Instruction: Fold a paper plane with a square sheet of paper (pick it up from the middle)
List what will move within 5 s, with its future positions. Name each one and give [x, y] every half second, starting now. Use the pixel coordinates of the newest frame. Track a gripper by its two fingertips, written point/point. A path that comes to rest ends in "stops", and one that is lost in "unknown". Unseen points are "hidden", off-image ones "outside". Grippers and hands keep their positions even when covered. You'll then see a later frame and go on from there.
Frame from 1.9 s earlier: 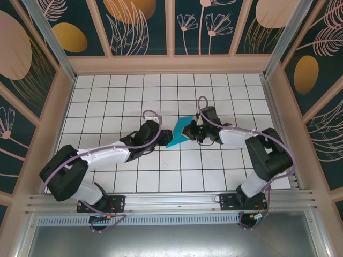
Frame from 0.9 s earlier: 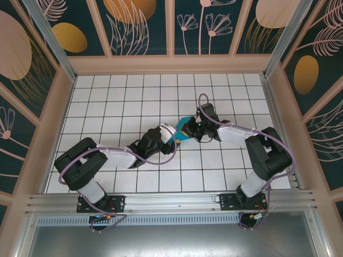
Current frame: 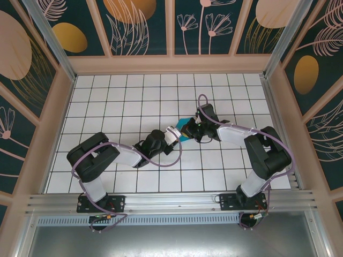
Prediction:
blue folded paper: [184, 130] [184, 132] [184, 133] [184, 135] [184, 136] [183, 137] [183, 137] [182, 137] stops
robot's left gripper: [174, 134]/[177, 138] [176, 136]/[177, 137] [176, 137]/[177, 138] [178, 139]/[179, 139] [179, 141]/[180, 141] [178, 141]/[179, 141] [178, 142]/[178, 142] [177, 144]/[178, 143] [177, 143]/[180, 142] [171, 139]/[175, 138] [178, 139]/[180, 139]
robot's right gripper: [181, 132]/[181, 132] [182, 132]/[185, 135] [186, 126]/[191, 132] [188, 130]/[194, 135] [186, 132]/[192, 136] [185, 135]/[190, 139] [183, 134]/[188, 137] [181, 134]/[186, 137] [180, 134]/[186, 137] [178, 133]/[186, 137] [177, 132]/[186, 137]

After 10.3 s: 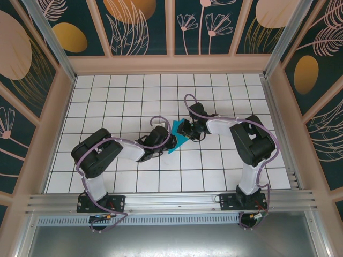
robot's right gripper: [180, 135]/[185, 137] [180, 134]/[185, 137] [179, 133]/[185, 136] [183, 125]/[185, 126] [177, 133]/[178, 133] [178, 135]/[178, 135] [188, 127]/[188, 127] [177, 132]/[177, 132] [182, 124]/[182, 124] [192, 113]/[193, 114] [177, 131]/[177, 131]

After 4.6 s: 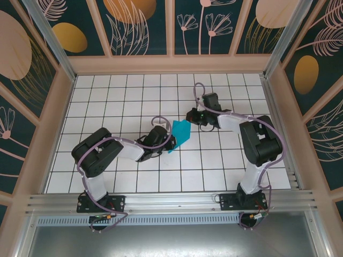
robot's left gripper: [174, 141]/[174, 141] [174, 142]/[175, 142] [170, 132]/[173, 131] [175, 142]/[177, 142] [174, 144]/[176, 144] [174, 144]/[176, 143] [173, 146]/[176, 146] [172, 149]/[174, 148] [172, 149]/[172, 149] [167, 156]/[168, 156] [171, 144]/[171, 144]
robot's right gripper: [187, 118]/[187, 118] [177, 131]/[177, 132] stops

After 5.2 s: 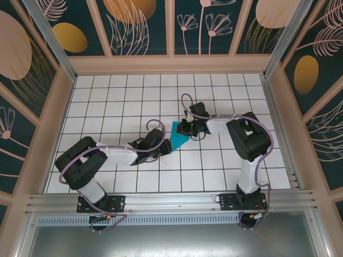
blue folded paper: [179, 135] [179, 135] [180, 135] [180, 135] [180, 135] [180, 135] [180, 134] [181, 134] [184, 130] [178, 138] [177, 140]
robot's right gripper: [178, 132]/[178, 132] [178, 132]/[178, 132] [177, 135]/[177, 135] [174, 142]/[174, 142] [174, 142]/[174, 142] [174, 142]/[174, 142] [173, 143]/[173, 143] [178, 136]/[178, 136] [187, 125]/[187, 125] [176, 138]/[176, 138] [176, 139]/[176, 139]

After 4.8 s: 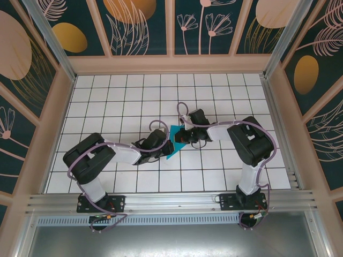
robot's left gripper: [172, 147]/[172, 147] [172, 148]/[172, 148] [172, 148]/[172, 148] [172, 148]/[172, 148] [172, 149]/[172, 149] [171, 149]/[172, 149] [171, 149]/[172, 149] [159, 137]/[170, 133] [149, 137]/[163, 131] [148, 139]/[162, 131] [147, 141]/[160, 133]
robot's right gripper: [175, 140]/[175, 140] [185, 126]/[185, 126] [179, 134]/[179, 134] [177, 135]/[177, 135] [185, 124]/[185, 124] [177, 134]/[177, 134] [188, 115]/[188, 115] [187, 119]/[192, 121] [177, 133]/[182, 136] [171, 134]/[175, 136] [171, 138]/[171, 138]

